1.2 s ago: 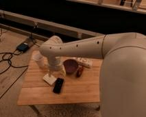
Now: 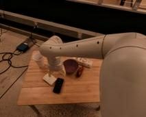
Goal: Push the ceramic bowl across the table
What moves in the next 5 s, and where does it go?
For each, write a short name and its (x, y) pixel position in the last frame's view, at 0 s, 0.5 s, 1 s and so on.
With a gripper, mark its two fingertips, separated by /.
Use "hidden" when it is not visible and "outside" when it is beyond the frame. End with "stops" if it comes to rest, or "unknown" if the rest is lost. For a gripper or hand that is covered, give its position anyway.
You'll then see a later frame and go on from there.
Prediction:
robot's right gripper: (51, 77)/(65, 75) (51, 77)/(65, 75) (51, 77)/(65, 75) (51, 77)/(65, 75) (54, 73)/(67, 72) (61, 68)/(73, 69) (65, 66)/(76, 67) (68, 67)/(80, 68) (71, 70)/(83, 71) (75, 72)/(86, 73) (77, 74)/(89, 74)

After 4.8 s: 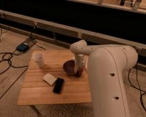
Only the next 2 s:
purple ceramic bowl: (71, 68) (73, 70) (76, 73) (78, 76) (80, 77)
red pepper: (80, 72) (81, 73) (83, 73) (84, 74) (84, 74)
robot's right gripper: (76, 73)/(88, 74) (79, 76)/(91, 76) (82, 79)/(94, 78) (85, 81)/(97, 81) (87, 83)/(100, 83)

